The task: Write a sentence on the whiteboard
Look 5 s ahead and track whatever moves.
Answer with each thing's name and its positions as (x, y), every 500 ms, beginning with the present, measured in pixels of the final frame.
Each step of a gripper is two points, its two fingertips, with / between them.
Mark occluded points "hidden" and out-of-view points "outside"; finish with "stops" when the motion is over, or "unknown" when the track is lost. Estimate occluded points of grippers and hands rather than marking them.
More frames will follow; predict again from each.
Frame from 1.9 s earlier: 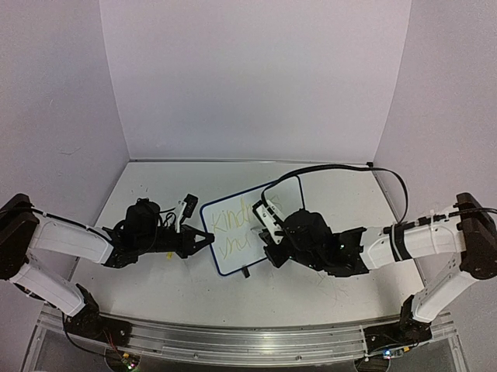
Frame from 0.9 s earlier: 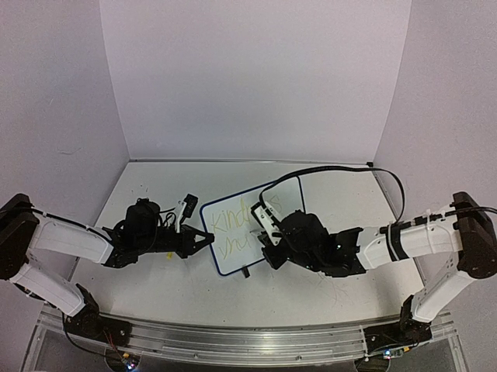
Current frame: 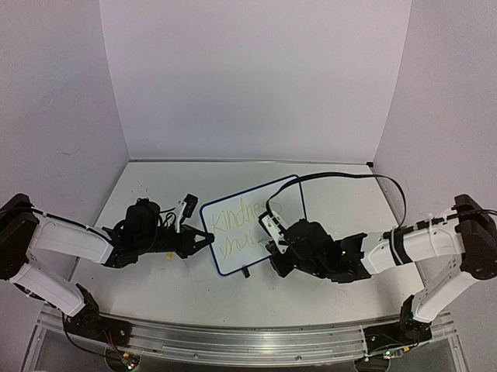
white marker with yellow ink: (272, 246) (271, 239) (270, 234) (268, 231) (270, 238) (272, 241) (274, 236) (269, 237) (275, 232) (272, 230) (272, 230)
robot's right gripper: (268, 246)/(270, 245) (267, 235)/(268, 234) (267, 234)/(268, 233) (265, 232)/(266, 231) (266, 237)/(268, 236) (269, 245)/(270, 244) (272, 238)/(274, 237) (264, 240)/(265, 239) (271, 233)/(272, 233) stops

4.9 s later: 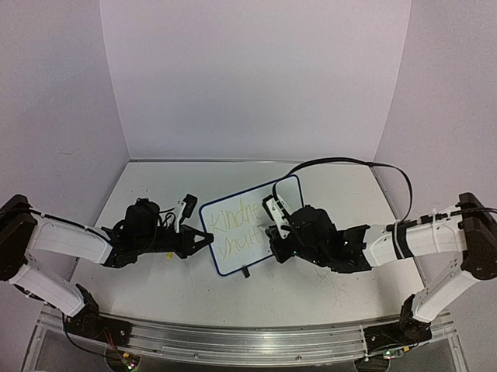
white marker with yellow ink: (271, 231) (274, 227) (273, 233) (274, 236) (276, 239) (286, 224) (284, 222) (281, 229) (278, 233) stops
robot's right gripper: (269, 231)/(270, 230) (271, 228)/(273, 227) (270, 234)/(271, 233) (270, 235)/(272, 235) (274, 242)/(275, 241) (283, 212)/(285, 211) (280, 224)/(281, 223) (278, 230)/(279, 229) stops

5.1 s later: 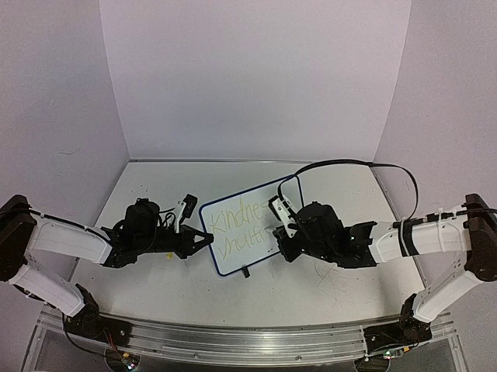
white marker with yellow ink: (279, 232) (280, 242) (281, 251) (280, 243) (279, 232) (279, 235) (281, 243) (280, 244) (278, 229) (278, 229) (282, 230)
robot's right gripper: (276, 232)/(277, 231) (275, 234)/(276, 233) (278, 252)/(280, 251) (277, 236)/(278, 235) (276, 233)/(277, 232) (276, 233)/(277, 232) (279, 242)/(280, 241) (279, 251)/(280, 250) (275, 229)/(277, 228) (275, 229)/(277, 228) (280, 228)/(281, 227)

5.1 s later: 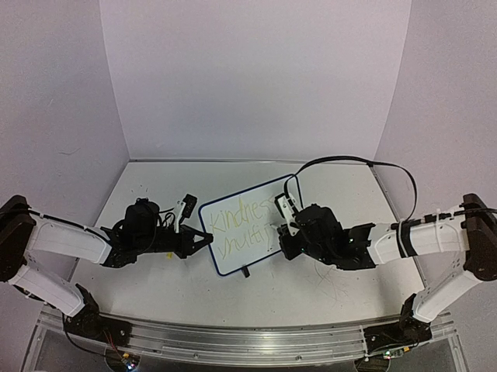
white marker with yellow ink: (283, 230) (287, 223) (292, 216) (287, 223) (285, 227) (287, 227) (287, 226) (286, 225) (285, 228) (286, 234) (288, 230)
robot's right gripper: (280, 229)/(282, 229) (279, 237)/(281, 236) (287, 217)/(288, 216) (283, 226)/(284, 225) (284, 226)/(285, 225) (284, 226)/(285, 225) (285, 225)/(286, 224) (283, 224)/(285, 223) (283, 225)/(284, 224) (283, 233)/(284, 232) (283, 237)/(285, 237)

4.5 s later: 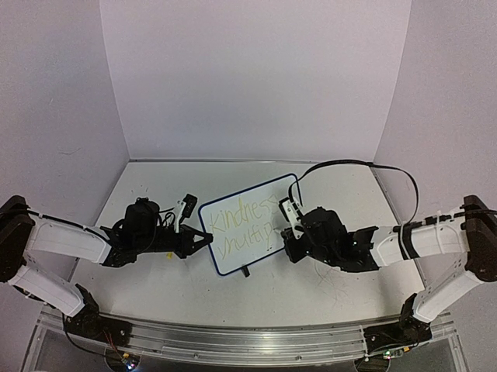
white marker with yellow ink: (286, 234) (288, 230) (290, 225) (291, 222) (289, 221) (289, 220) (289, 222) (289, 226) (290, 232) (291, 237) (293, 233)
robot's right gripper: (283, 234)/(284, 233) (283, 237)/(285, 237) (288, 231)/(289, 230) (289, 221)/(290, 220) (286, 220)/(287, 220) (287, 218)/(288, 218) (286, 222)/(287, 222) (286, 224)/(288, 223) (289, 232)/(290, 231) (290, 237)/(291, 236) (292, 229)/(294, 228)

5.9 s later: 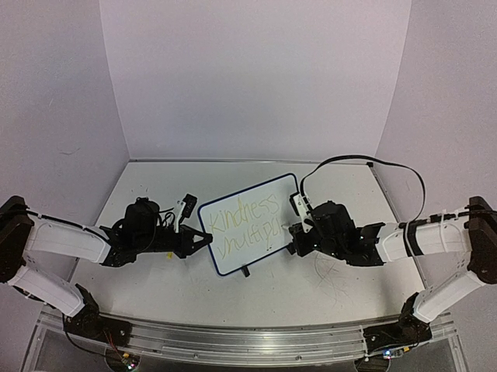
white marker with yellow ink: (294, 230) (295, 227) (296, 223) (294, 224) (293, 230) (296, 230) (302, 224) (303, 221) (302, 223) stops
robot's right gripper: (291, 229)/(293, 228) (294, 227)/(295, 226) (294, 221)/(296, 220) (292, 222)/(293, 222) (289, 226)/(291, 226) (295, 233)/(296, 233) (301, 221)/(302, 221) (299, 218)/(301, 217) (298, 218)/(299, 218) (297, 223)/(299, 222) (300, 225)/(301, 224)

